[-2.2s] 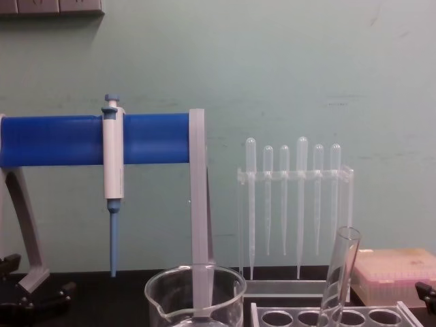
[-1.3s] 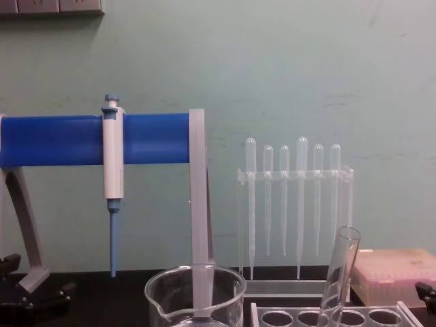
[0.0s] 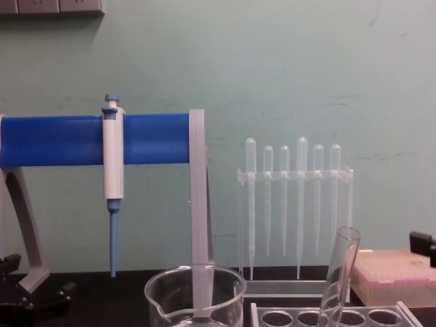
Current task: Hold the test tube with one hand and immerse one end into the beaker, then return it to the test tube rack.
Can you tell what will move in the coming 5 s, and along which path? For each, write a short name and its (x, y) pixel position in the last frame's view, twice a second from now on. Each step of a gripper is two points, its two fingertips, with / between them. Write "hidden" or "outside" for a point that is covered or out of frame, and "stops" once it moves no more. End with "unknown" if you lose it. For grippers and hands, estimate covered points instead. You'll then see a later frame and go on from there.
glass test tube with liquid: (330, 310) (330, 310) (330, 310) (330, 310) (330, 310) (330, 310) (332, 307) (335, 299) (335, 262) (336, 203) (344, 177)
robot's right gripper: (416, 245)/outside (398, 297)/(423, 254) (368, 310)/(385, 267) (335, 304)/(351, 262) (310, 297)/(329, 255) (312, 293)/(327, 258) (318, 282)/(325, 266) (321, 278)/(326, 268) (322, 232)/(326, 222) (318, 163)/(321, 155) (328, 134)/(330, 128)

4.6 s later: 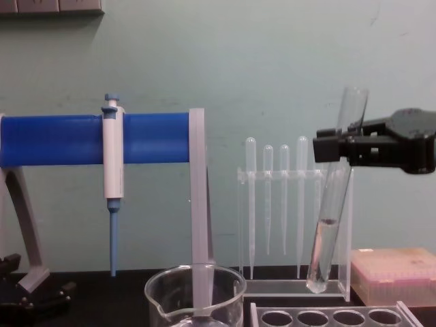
glass test tube with liquid: (336, 191) (346, 173) stops
robot's right gripper: (320, 154)/(322, 146) (330, 133)/(331, 127) stops

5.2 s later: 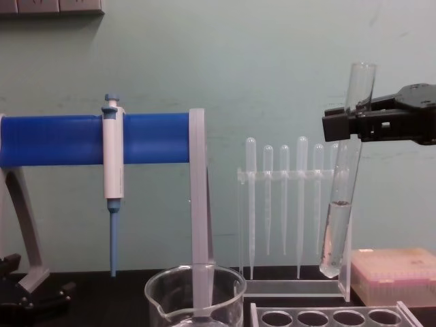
glass test tube with liquid: (346, 172) (346, 172) (346, 172) (346, 172) (346, 172) (346, 172) (344, 170) (297, 155) (236, 171) (214, 225) (212, 268)
robot's right gripper: (330, 132)/(331, 125) (330, 132)/(331, 125) (330, 132)/(331, 125) (330, 132)/(331, 125) (330, 132)/(331, 125) (330, 132)/(331, 125) (330, 132)/(331, 125) (288, 112)/(290, 106) (209, 123)/(213, 118) (197, 189)/(201, 182) (189, 239)/(193, 229)

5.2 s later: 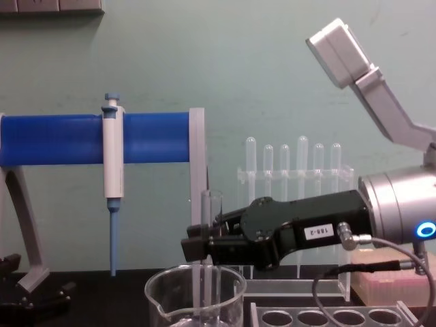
glass test tube with liquid: (211, 279) (211, 291) (211, 302) stops
robot's right gripper: (190, 250)/(194, 239) (190, 268)/(194, 257) (191, 276)/(195, 265) stops

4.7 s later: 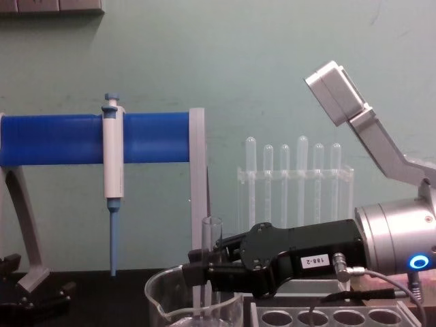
glass test tube with liquid: (211, 301) (211, 301) (211, 301) (211, 301) (211, 301) (211, 300) (209, 285) (208, 230) (243, 152) (325, 168) (355, 222)
robot's right gripper: (190, 275)/(194, 264) (190, 275)/(194, 264) (190, 275)/(194, 264) (190, 275)/(194, 264) (190, 275)/(194, 264) (190, 275)/(194, 264) (188, 264)/(193, 253) (190, 193)/(195, 184) (221, 101)/(225, 94) (312, 130)/(313, 121) (338, 186)/(339, 175)

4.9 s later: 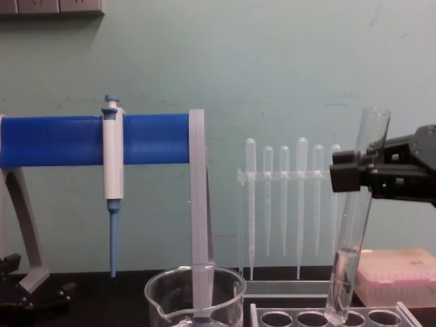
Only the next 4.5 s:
glass test tube with liquid: (356, 218) (352, 238) (345, 258) (339, 278) (334, 296) (334, 302) (333, 308) stops
robot's right gripper: (338, 182)/(339, 171) (335, 201)/(338, 190) (329, 218)/(332, 207) (323, 254)/(326, 242) (319, 270)/(322, 257) (314, 277)/(322, 247) (329, 185)/(354, 148) (402, 195)/outside (415, 254)/outside (414, 253)/outside

